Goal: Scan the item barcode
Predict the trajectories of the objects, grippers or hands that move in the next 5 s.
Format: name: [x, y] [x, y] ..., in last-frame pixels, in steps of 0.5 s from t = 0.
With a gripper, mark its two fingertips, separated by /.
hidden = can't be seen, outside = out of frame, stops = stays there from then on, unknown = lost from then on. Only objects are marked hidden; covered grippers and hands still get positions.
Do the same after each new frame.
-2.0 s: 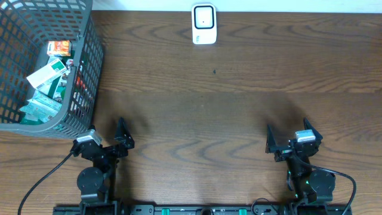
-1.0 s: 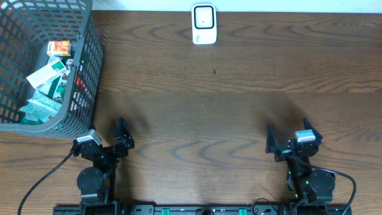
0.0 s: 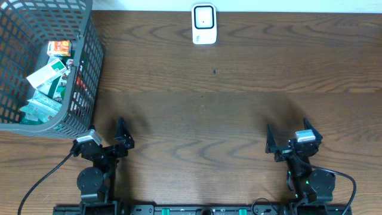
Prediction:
robot's left gripper: [95, 126]/[121, 119] [95, 126]/[121, 119] [95, 126]/[121, 119] [95, 126]/[121, 119] [95, 126]/[121, 119] [95, 126]/[121, 119] [103, 135]/[129, 128] [73, 119]/[111, 109] [36, 55]/[73, 38] [24, 81]/[54, 61] [48, 96]/[74, 79]

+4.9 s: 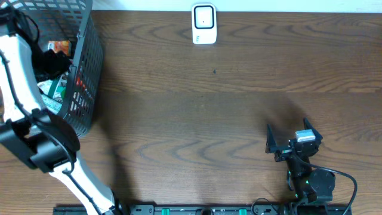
green-lidded jar: [64, 94] hidden hidden [64, 94] hidden hidden hidden hidden hidden hidden [12, 53]
robot's left gripper: [44, 93]/[70, 75] [59, 107]/[84, 92] [63, 101]/[75, 93] [39, 91]/[60, 75] [60, 112]/[79, 97] [63, 113]/[81, 98] [65, 115]/[83, 100] [66, 117]/[84, 102] [66, 117]/[84, 103] [66, 114]/[81, 101] [13, 68]/[32, 50]

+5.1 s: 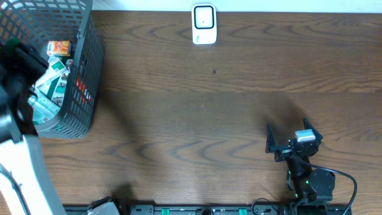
green-lidded jar: [12, 53] [113, 75] [182, 103] [195, 114] [198, 118] [195, 118] [195, 118] [193, 117] [198, 117] [208, 118] [210, 119]
robot's left gripper: [14, 69]/[34, 51] [112, 83]/[134, 76] [172, 103]/[192, 102] [186, 115]/[204, 115] [187, 116]/[212, 116] [184, 108]/[209, 110] [180, 114]/[206, 117] [180, 117]/[201, 119] [181, 118]/[201, 121] [199, 120]/[219, 120] [189, 111]/[216, 113]

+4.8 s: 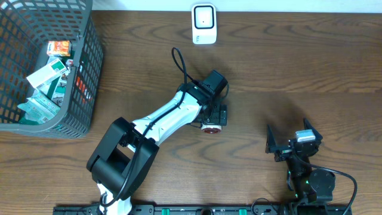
robot's left gripper: [195, 119]/[221, 120] [186, 95]/[215, 97] [186, 100]/[215, 99] [186, 111]/[212, 101] [193, 122]/[213, 103] [199, 126]/[219, 105] [198, 130]/[216, 112] [195, 122]/[219, 119] [194, 117]/[221, 117] [160, 73]/[192, 69] outside/[30, 32]

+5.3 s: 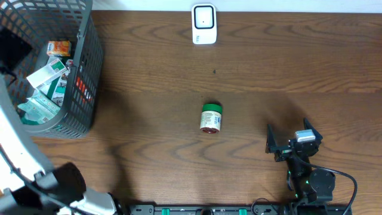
light teal wipes packet: [39, 107] [39, 107] [39, 107] [38, 104] [41, 89] [79, 87] [130, 105] [181, 123] stops
robot's left gripper: outside/[20, 52] [12, 100]/[39, 80] [27, 111]/[52, 95] [41, 106]/[43, 106] [7, 69]/[8, 67] [73, 76]/[75, 75] [160, 110]/[162, 110] [171, 118]/[188, 117] [178, 106]/[181, 106] [180, 117]/[183, 117] [177, 102]/[189, 103]

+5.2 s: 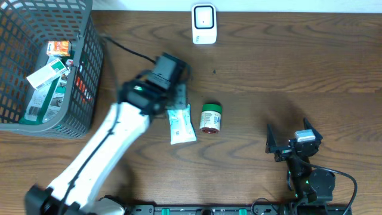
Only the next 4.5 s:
robot's left gripper: [167, 96]/[180, 95] [93, 60]/[112, 53] [21, 57]/[43, 39] [30, 69]/[61, 60] [35, 58]/[66, 62] [40, 62]/[68, 70] [44, 66]/[67, 72] [47, 66]/[65, 68] [43, 62]/[60, 58] [36, 64]/[62, 60]

